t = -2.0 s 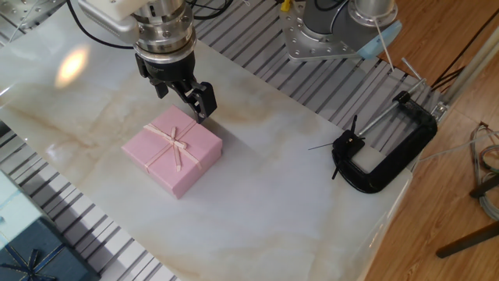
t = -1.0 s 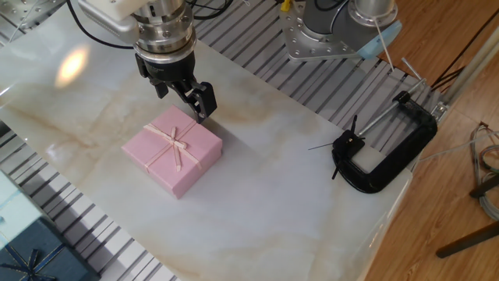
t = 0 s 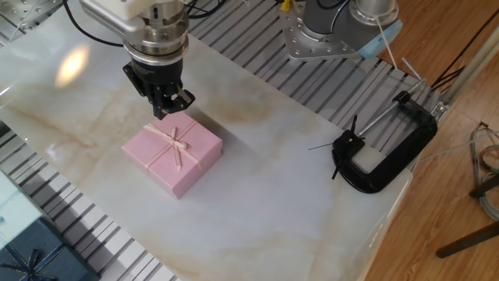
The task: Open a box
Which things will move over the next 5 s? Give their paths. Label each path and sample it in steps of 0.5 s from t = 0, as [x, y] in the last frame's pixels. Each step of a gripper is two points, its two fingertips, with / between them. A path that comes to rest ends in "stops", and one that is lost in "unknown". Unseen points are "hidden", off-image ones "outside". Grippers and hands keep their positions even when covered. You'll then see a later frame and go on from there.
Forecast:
gripper: [161, 113]/[160, 113] [158, 114]/[158, 113] [158, 114]/[158, 114] [160, 114]/[159, 114] [161, 114]/[160, 114] [162, 114]/[162, 113] [160, 110]/[160, 110] [174, 124]/[173, 124] [189, 135]/[170, 125] [189, 136]/[168, 126] [186, 133]/[165, 125]

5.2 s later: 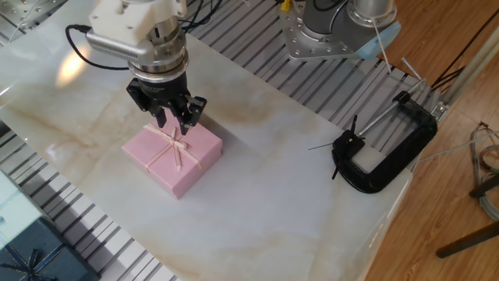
gripper: [184, 130]/[162, 123] [181, 126]/[159, 121] [180, 126]/[158, 123] [179, 127]/[158, 125] [177, 132]/[155, 130] [175, 133]/[153, 132] [176, 139]/[154, 140] [177, 141]/[155, 143] [181, 141]/[160, 144] stops

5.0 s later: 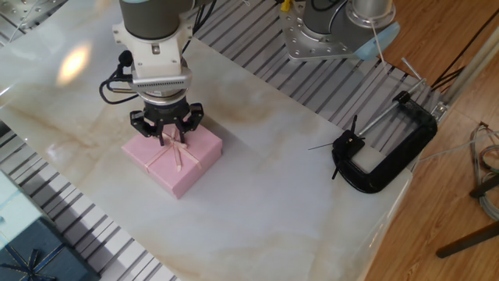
pink box lid with ribbon bow: [172, 148] [172, 148] [177, 148] [181, 143] [185, 140] [192, 144] [199, 153] [207, 161] [222, 178] [237, 192] [246, 201]
pink box base: [174, 152] [174, 152] [179, 151] [182, 148] stops
gripper: [180, 139]/[162, 142] [181, 141]/[168, 143] [178, 142]/[177, 142] [182, 134]/[182, 134] [184, 130]/[183, 130] [189, 132]/[189, 132] [198, 142]/[198, 142] [210, 154]/[209, 154] [220, 166]/[219, 166] [237, 181]/[236, 181] [247, 194]/[246, 194]

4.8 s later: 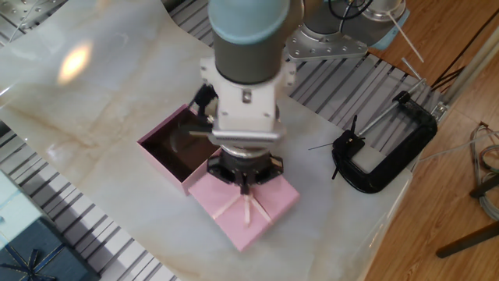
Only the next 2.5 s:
gripper: [246, 190]/[245, 190] [251, 198]/[250, 198] [248, 194]/[248, 194] [249, 194]/[248, 194] [260, 196]/[237, 198] [256, 193]/[242, 194]

